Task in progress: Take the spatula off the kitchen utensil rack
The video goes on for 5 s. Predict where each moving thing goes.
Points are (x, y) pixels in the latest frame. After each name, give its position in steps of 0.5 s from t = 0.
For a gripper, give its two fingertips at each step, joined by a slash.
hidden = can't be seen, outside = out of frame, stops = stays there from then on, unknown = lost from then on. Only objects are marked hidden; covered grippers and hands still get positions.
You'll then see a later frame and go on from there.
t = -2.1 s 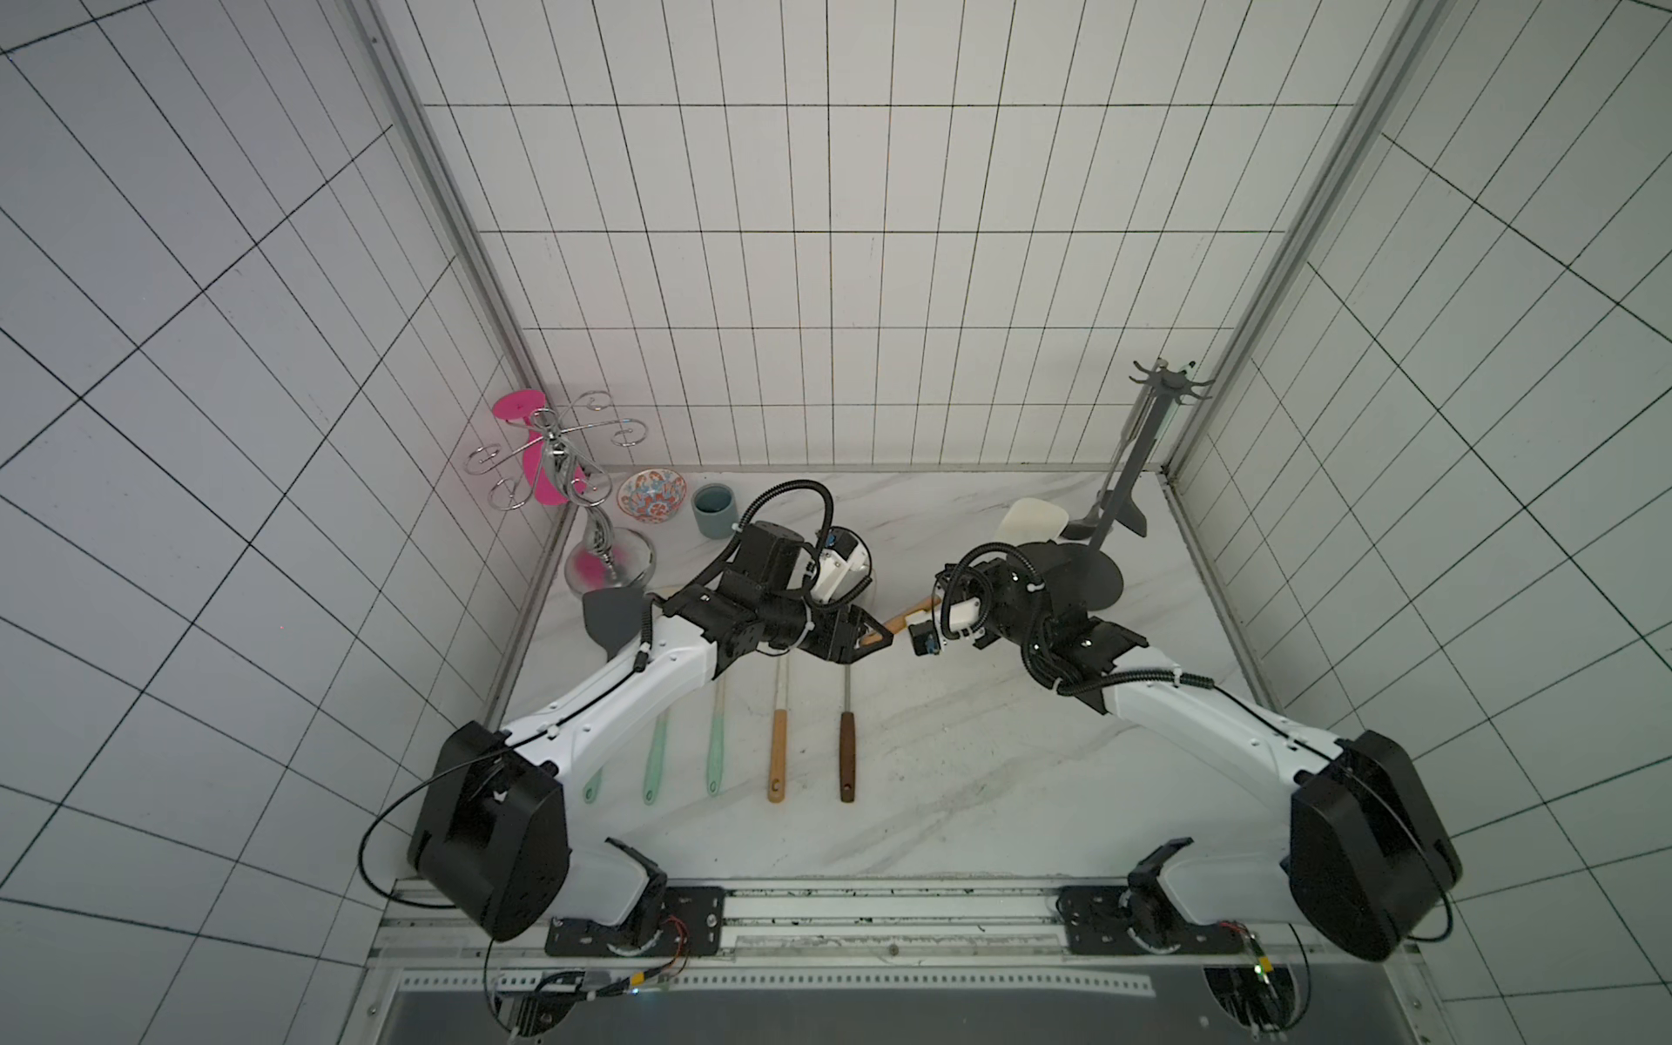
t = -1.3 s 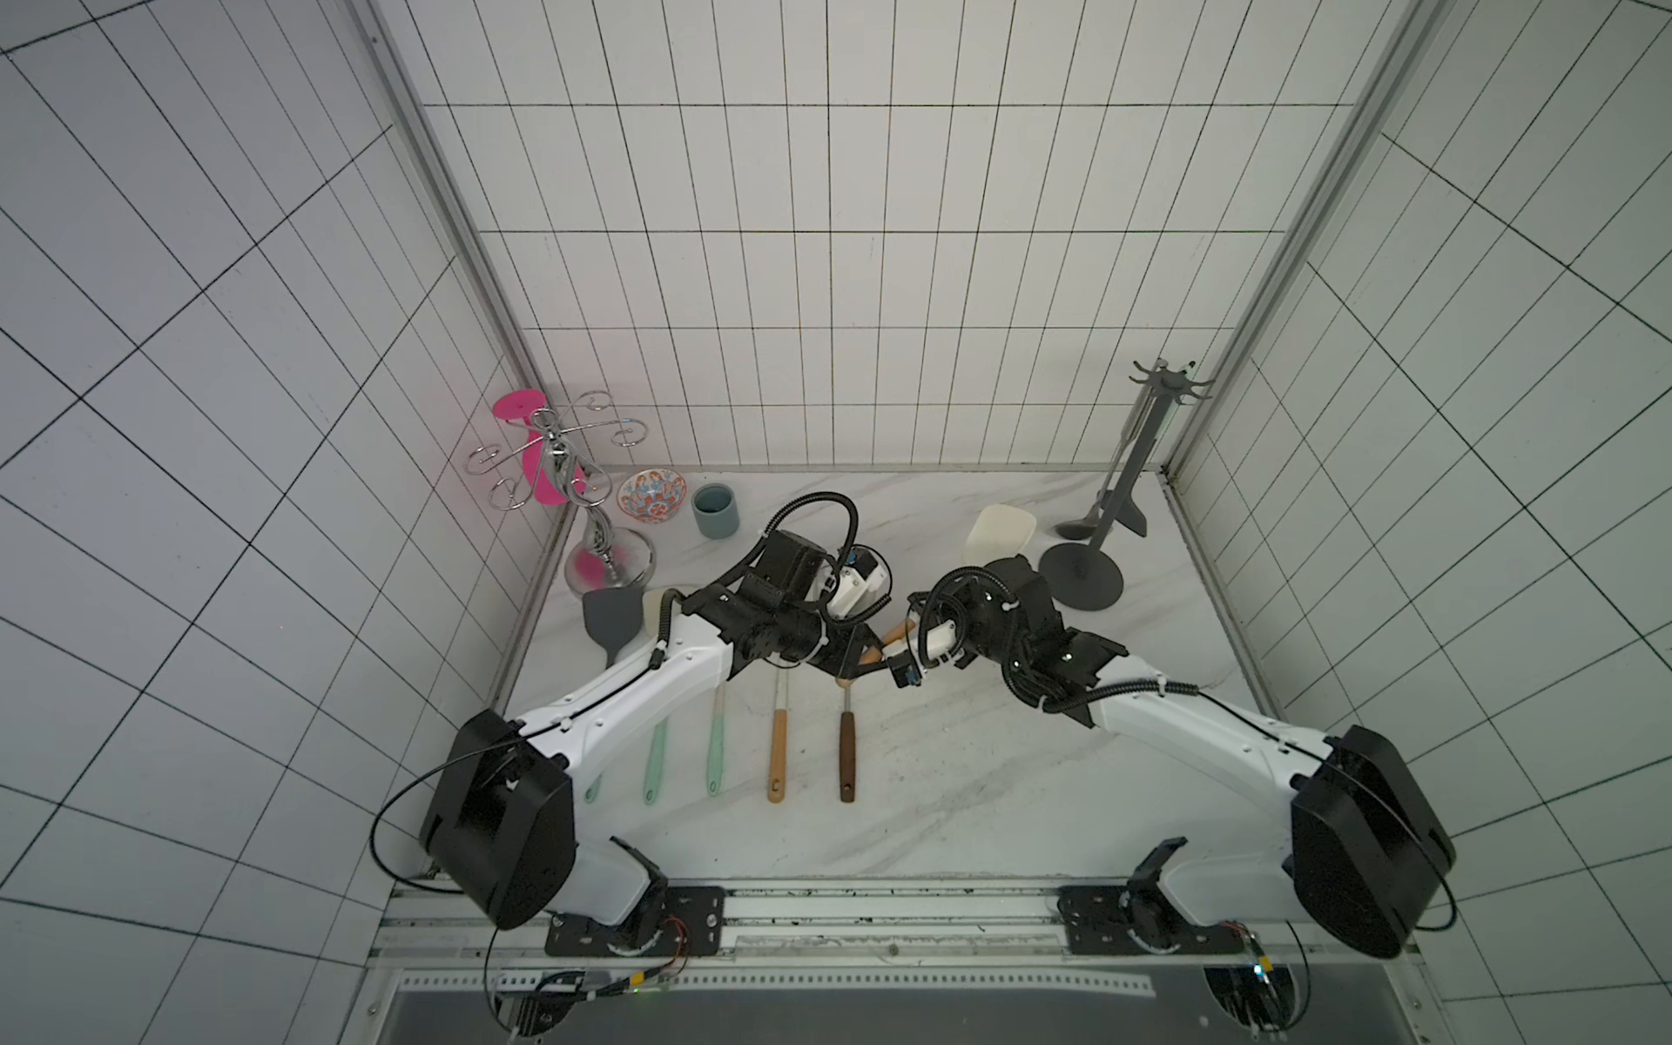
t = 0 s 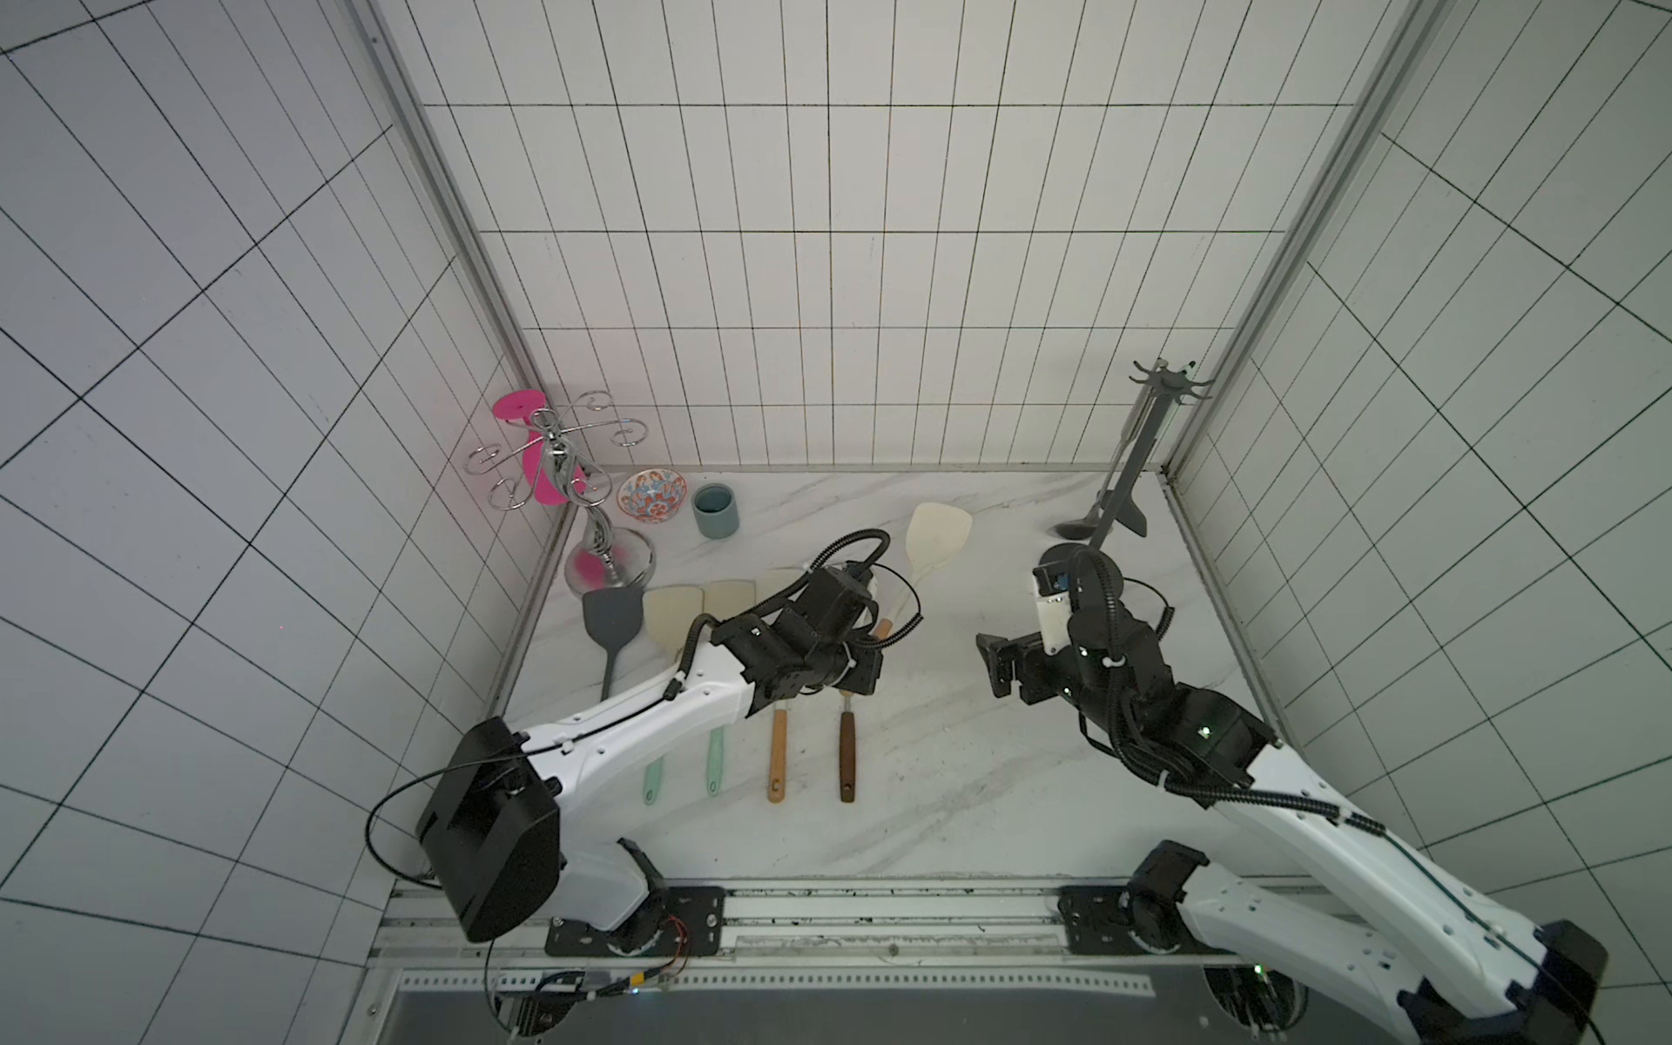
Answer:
cream spatula with wooden handle: (907, 588) (935, 619) (923, 647) (920, 657) stops
robot's left gripper: (867, 659)/(881, 662) (915, 694)/(930, 695) (910, 721)/(924, 719) (921, 722)/(936, 720) (923, 727)/(938, 725) (919, 738)/(936, 737) (908, 743)/(944, 739) (860, 657)/(936, 658) (797, 549)/(870, 552) (761, 551)/(828, 559) (765, 545)/(831, 553)
robot's right gripper: (979, 639)/(1048, 619) (1028, 644)/(1095, 653) (1046, 645)/(1111, 675) (1060, 650)/(1126, 686) (1063, 648)/(1128, 686) (1063, 648)/(1128, 686) (1062, 649)/(1127, 687) (1069, 640)/(1138, 659) (1039, 633)/(1111, 633) (1057, 587)/(1114, 594) (1131, 530)/(1161, 551)

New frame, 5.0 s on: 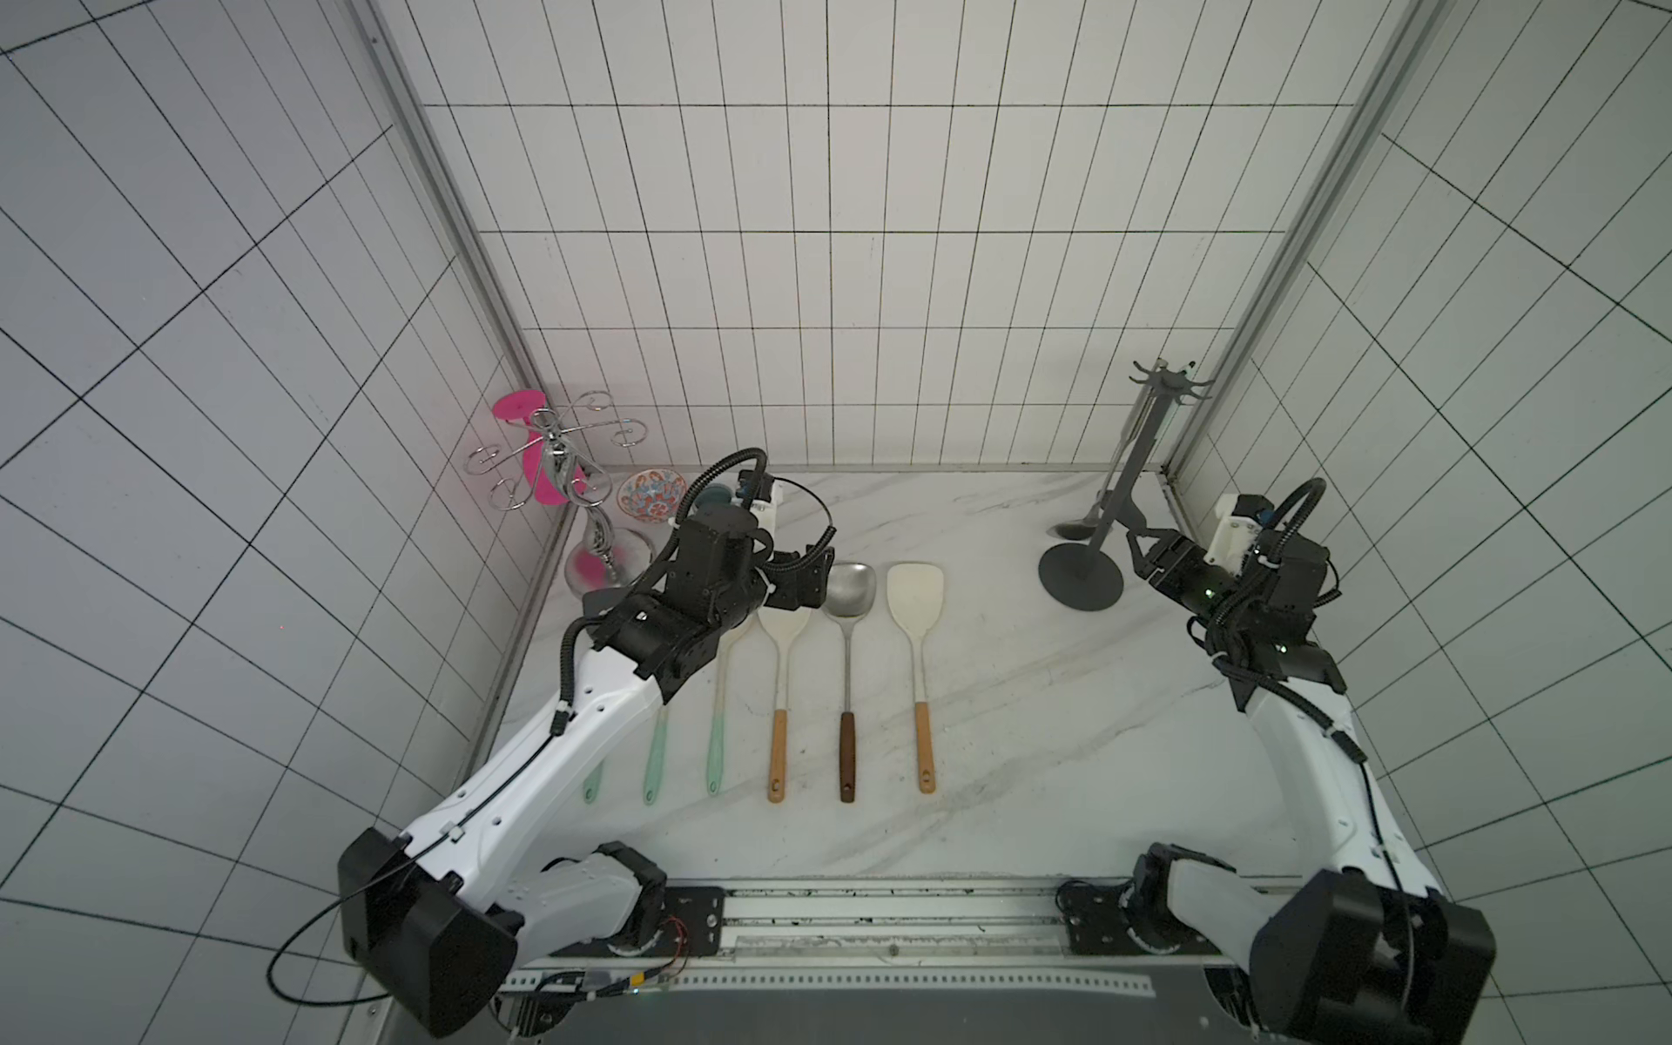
grey spatula with mint handle: (1139, 465) (1139, 465) (1139, 465) (1136, 462) (1134, 458) (1145, 457) (1162, 450) (1195, 452) (1202, 493) (1136, 533) (1057, 559)
robot's right gripper: (1131, 530)/(1161, 551) (1167, 472)/(1189, 488) (1150, 462)/(1169, 470) (1138, 450)/(1152, 453) (1129, 448)/(1149, 450) (1134, 451)/(1141, 451) (1147, 435)/(1153, 435) (1187, 441)/(1194, 442) (1192, 498)/(1200, 500) (1123, 521)/(1129, 522) (1027, 548)/(1033, 546)

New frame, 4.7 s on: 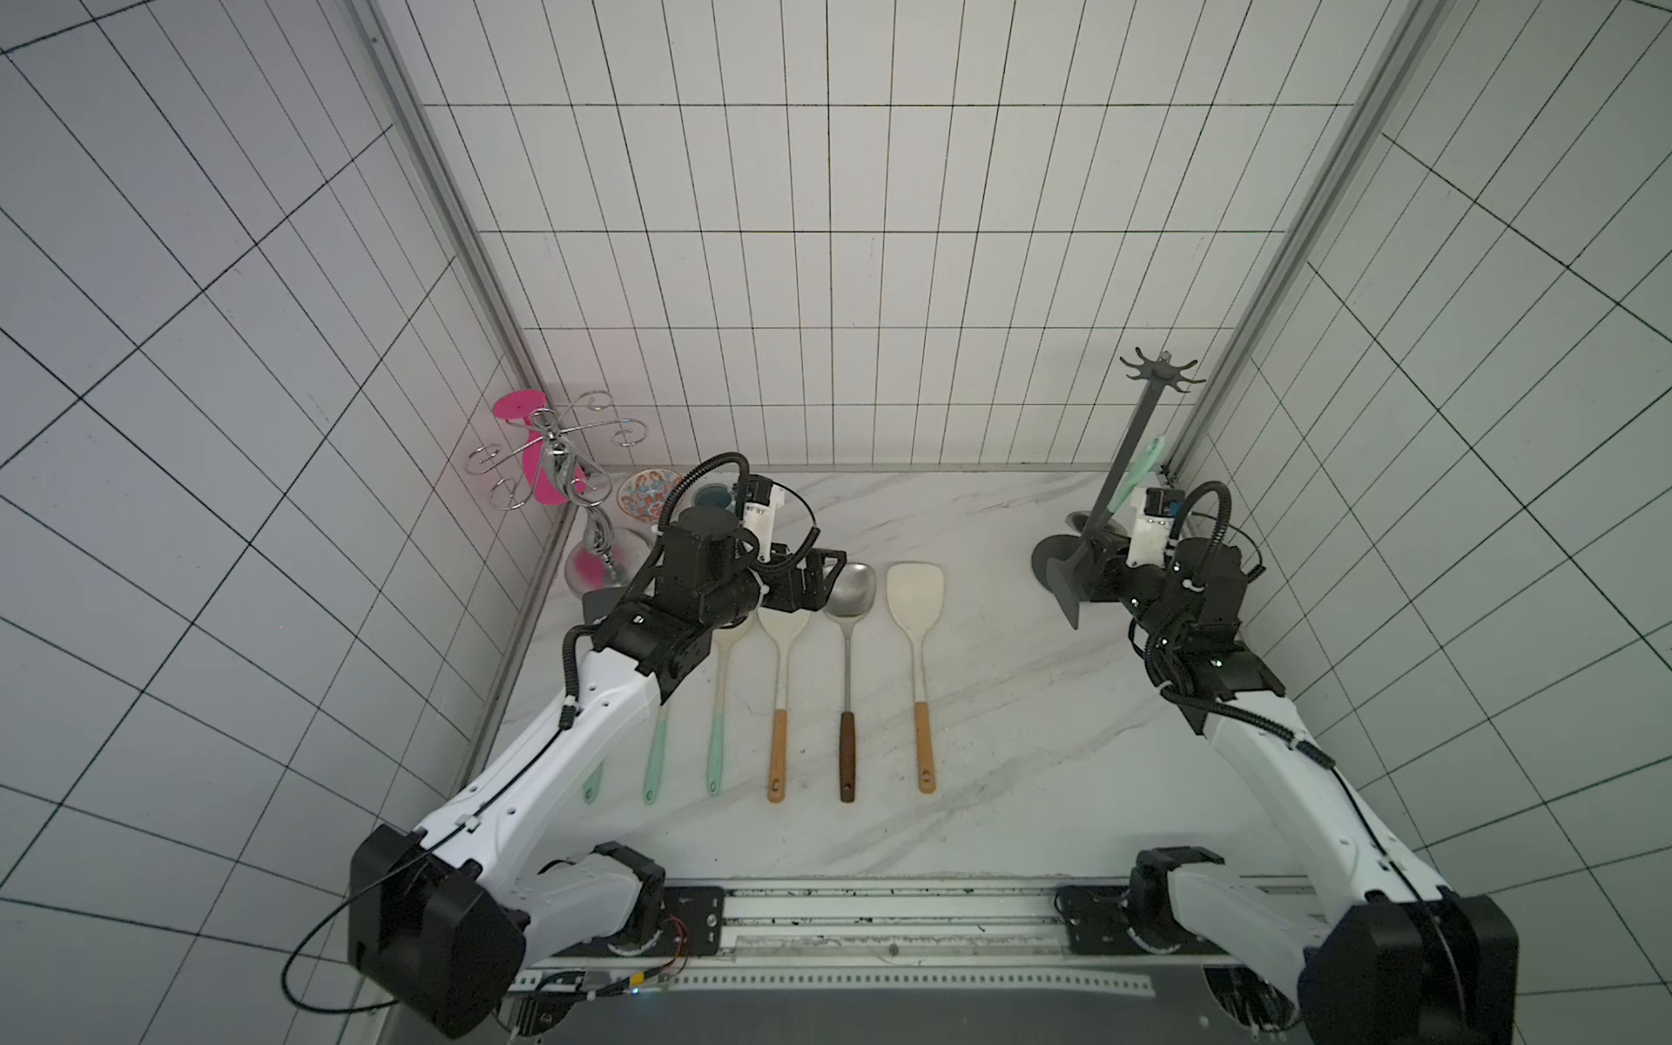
grey spatula with mint handle: (1100, 543) (1029, 570) (977, 600) (954, 618) (947, 619) (944, 618) (944, 614) (936, 607) (949, 608) (997, 625) (1011, 640)
robot's left gripper: (787, 550)/(844, 558) (796, 556)/(850, 565) (819, 564)/(868, 577) (841, 577)/(888, 594) (868, 605)/(892, 615) (883, 627)/(892, 632) (885, 625)/(894, 629) (881, 612)/(890, 616) (903, 620)/(914, 627) (959, 656)/(971, 666) (973, 679)/(985, 688)
robot's right gripper: (1086, 532)/(1092, 532) (998, 567)/(1004, 564) (968, 597)/(973, 592) (946, 628)/(949, 622) (940, 625)/(943, 619) (935, 627)/(937, 621) (930, 632)/(939, 613) (947, 634)/(995, 600) (1004, 595)/(1066, 617) (1013, 599)/(1056, 638) (1024, 622)/(1028, 625)

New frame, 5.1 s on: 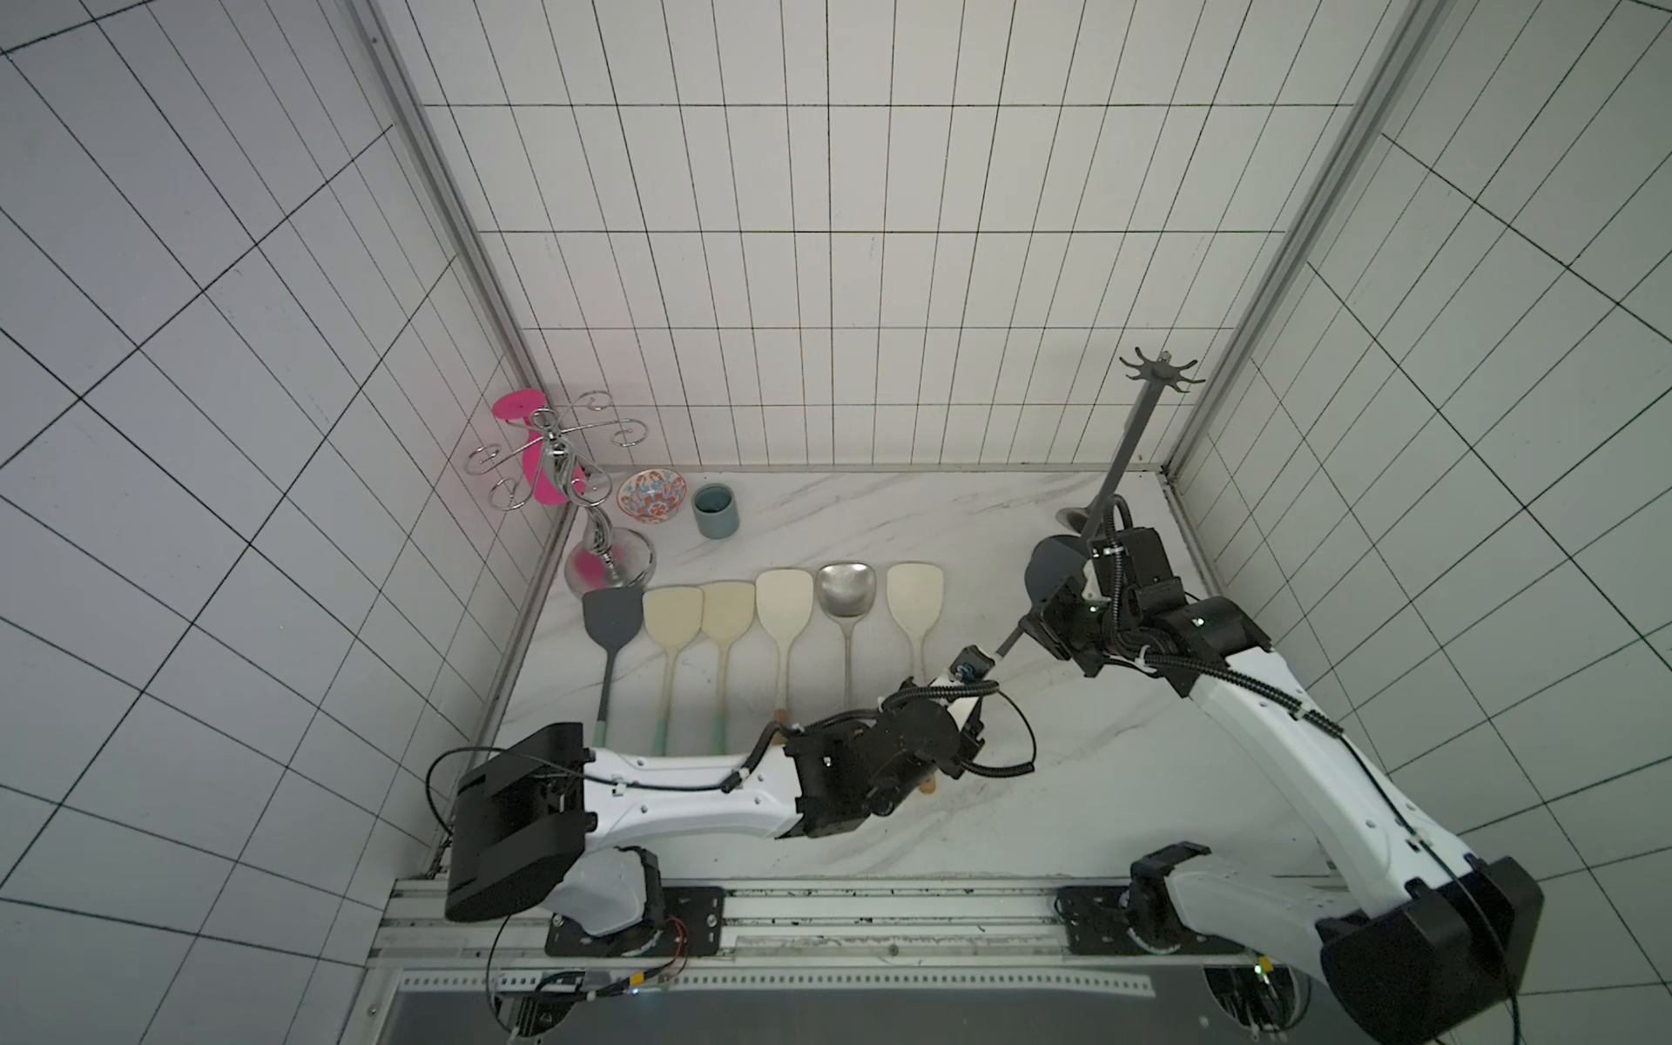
grey spatula with mint handle: (1011, 643) (1016, 661) (1042, 697) (1058, 718) (1058, 718) (1058, 718) (1051, 710) (1028, 687) (1000, 658) (992, 658) (985, 658)
robot's left gripper: (971, 680)/(983, 690) (962, 666)/(1009, 704) (902, 629)/(955, 657) (853, 643)/(909, 666) (827, 639)/(885, 662) (821, 636)/(880, 657) (818, 636)/(878, 656) (808, 635)/(868, 654) stops
robot's right gripper: (1022, 624)/(1026, 628) (1043, 630)/(1046, 633) (1050, 630)/(1056, 633) (1031, 643)/(1081, 666) (1035, 689)/(1072, 715) (1023, 711)/(1047, 730) (1039, 722)/(1043, 726) (1028, 678)/(1035, 679) (1000, 675)/(1006, 675) (991, 669)/(997, 669) (986, 663)/(992, 663)

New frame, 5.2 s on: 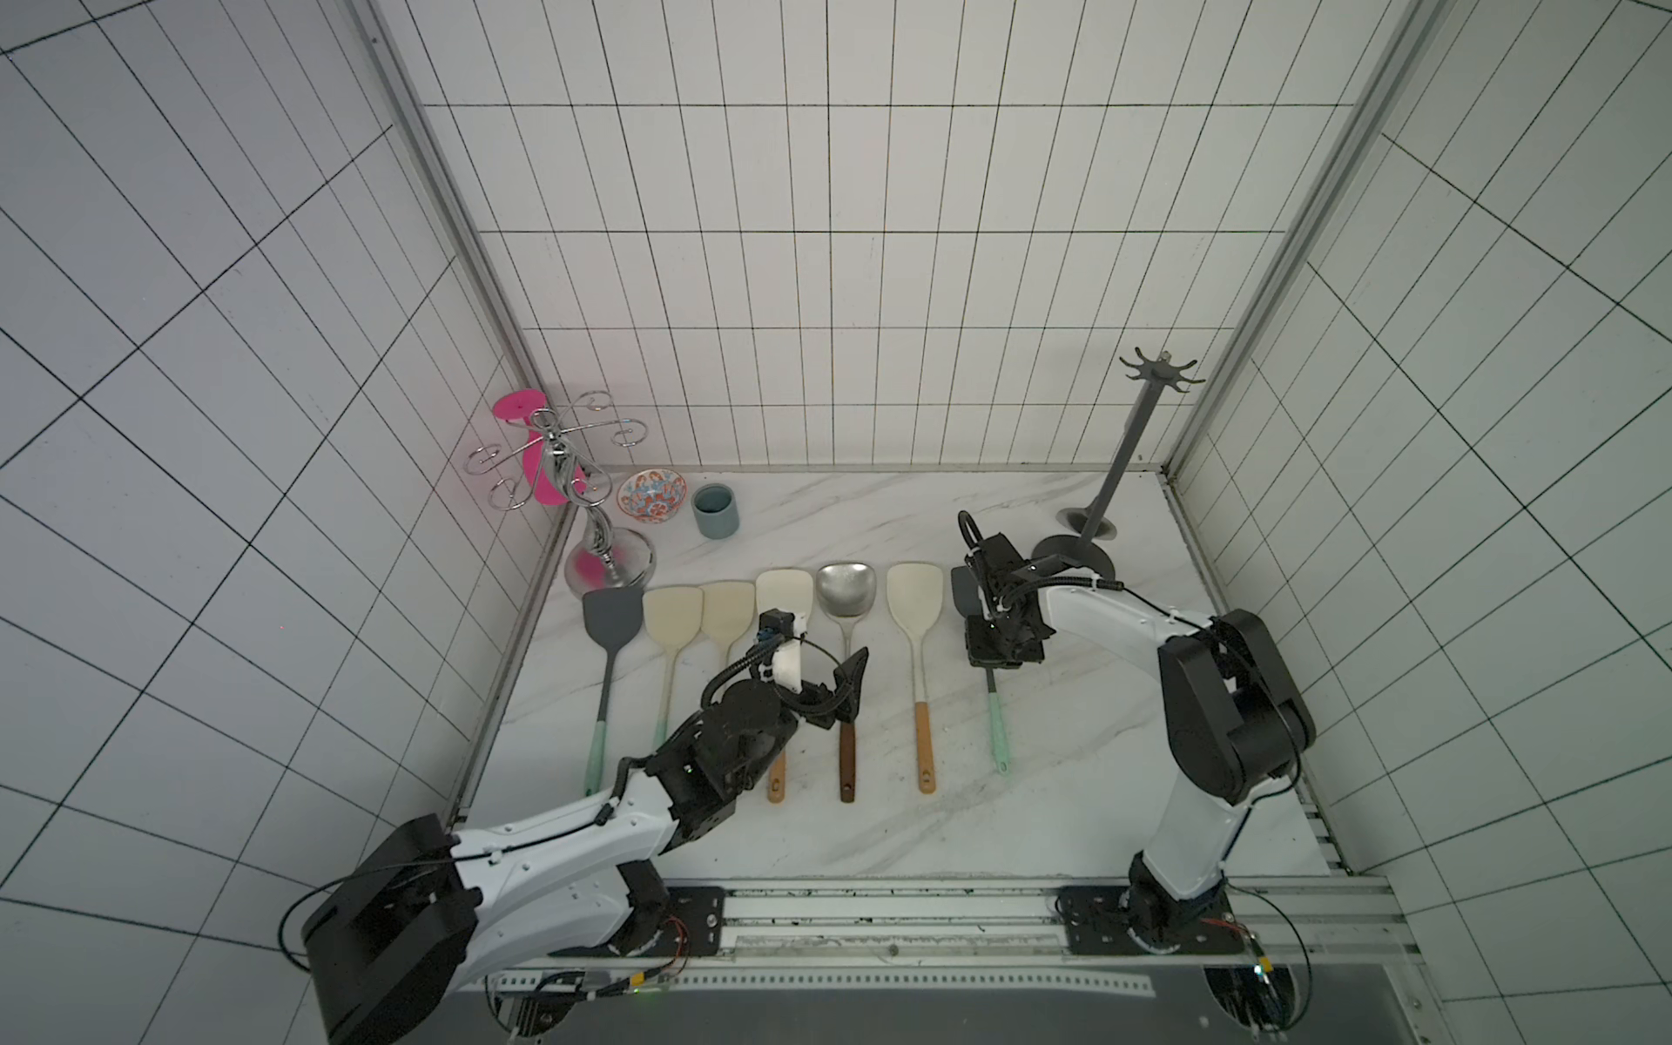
dark grey utensil rack: (1108, 486) (1108, 486) (1108, 486) (1108, 486) (1108, 486) (1108, 486) (1097, 484) (1063, 475) stops
robot's left gripper: (803, 633)/(864, 650) (804, 633)/(865, 651) (826, 648)/(883, 671) (846, 656)/(899, 684) stops
robot's right gripper: (984, 663)/(991, 663) (973, 661)/(1002, 661) (972, 628)/(1026, 632) (1040, 578)/(1088, 601) (1115, 538)/(1133, 564) (1104, 545)/(1109, 557) (1084, 531)/(1087, 543) (1043, 520)/(1047, 532) (1059, 488)/(1069, 505) (1085, 475)/(1118, 495) (1082, 462)/(1124, 472)

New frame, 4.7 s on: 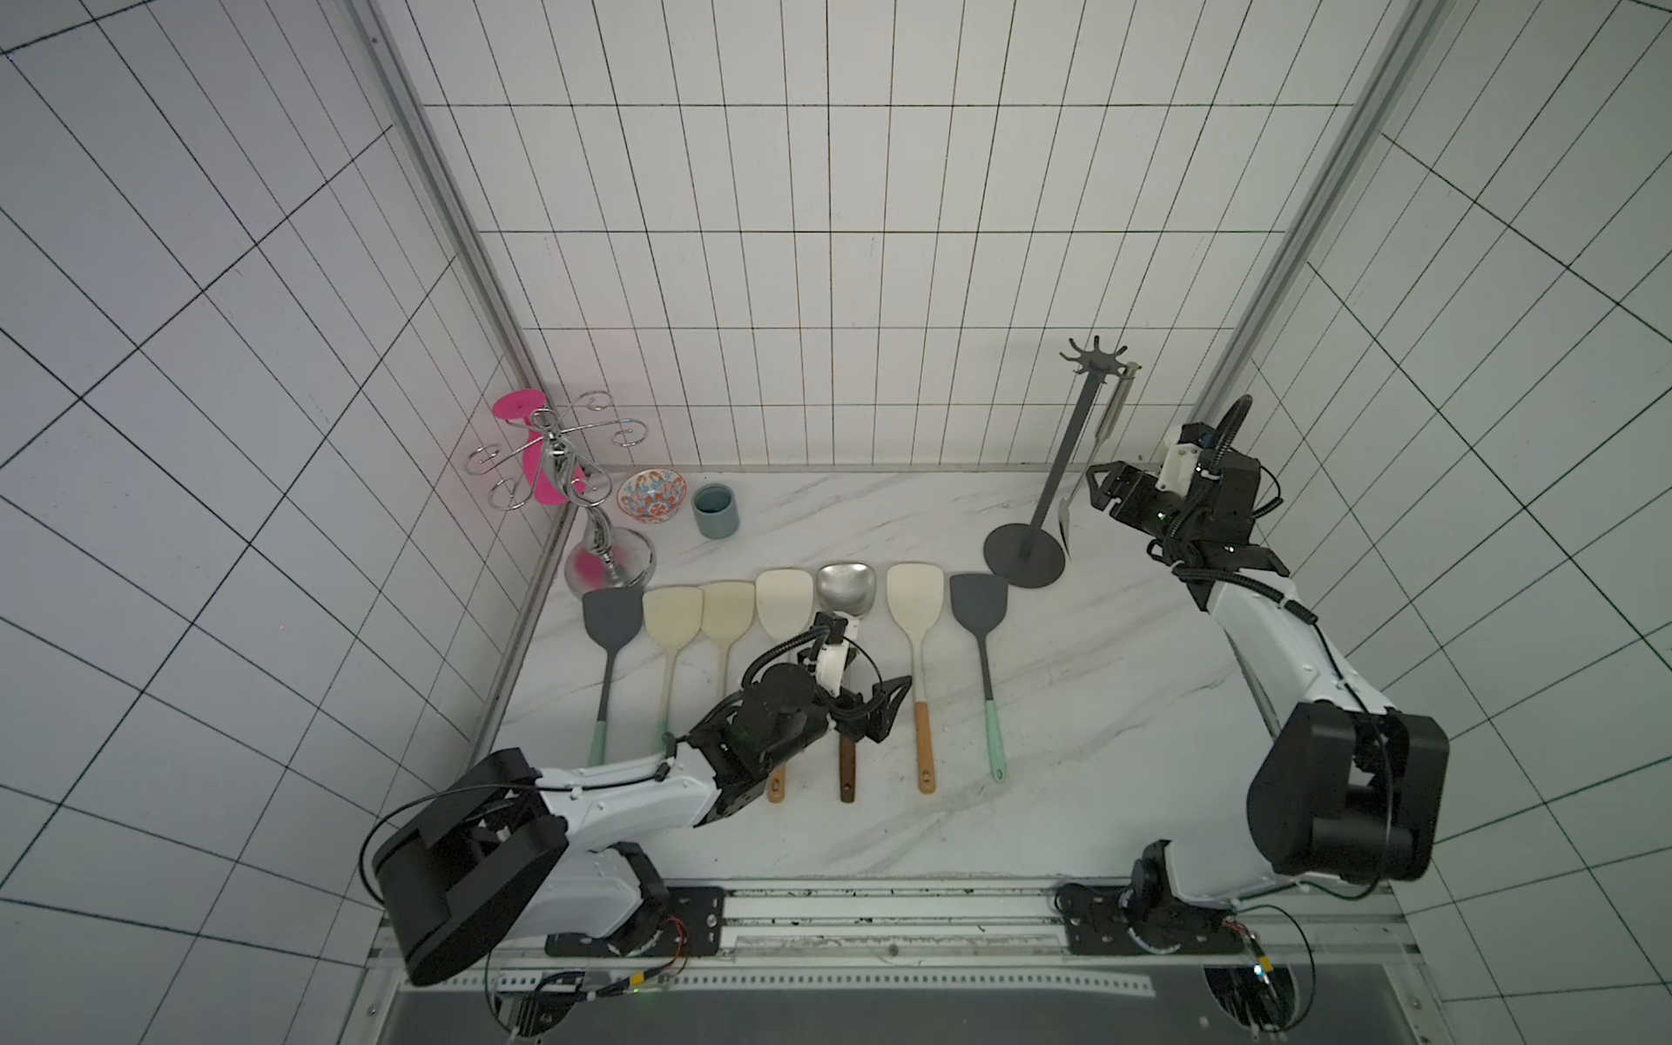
all-steel spatula: (1087, 462) (1085, 459) (1094, 461) (1088, 456) (1131, 450) (1170, 453) (1129, 504) (1045, 538) (995, 564) (959, 583) (939, 580)
robot's left gripper: (855, 652)/(908, 679) (846, 648)/(899, 673) (846, 647)/(899, 671) (846, 647)/(899, 671) (845, 645)/(899, 670) (838, 640)/(894, 664) (826, 640)/(884, 661) (834, 624)/(883, 616) (909, 648)/(931, 596) (957, 639)/(962, 569) (968, 614)/(968, 573)
robot's right gripper: (1090, 470)/(1134, 490) (1071, 453)/(1111, 455) (1092, 432)/(1111, 432) (1089, 435)/(1095, 434) (1129, 438)/(1136, 438) (1186, 425)/(1194, 426) (1129, 483)/(1135, 484) (1047, 523)/(1052, 521) (982, 560)/(987, 556) (953, 582)/(958, 577) (931, 595)/(936, 589)

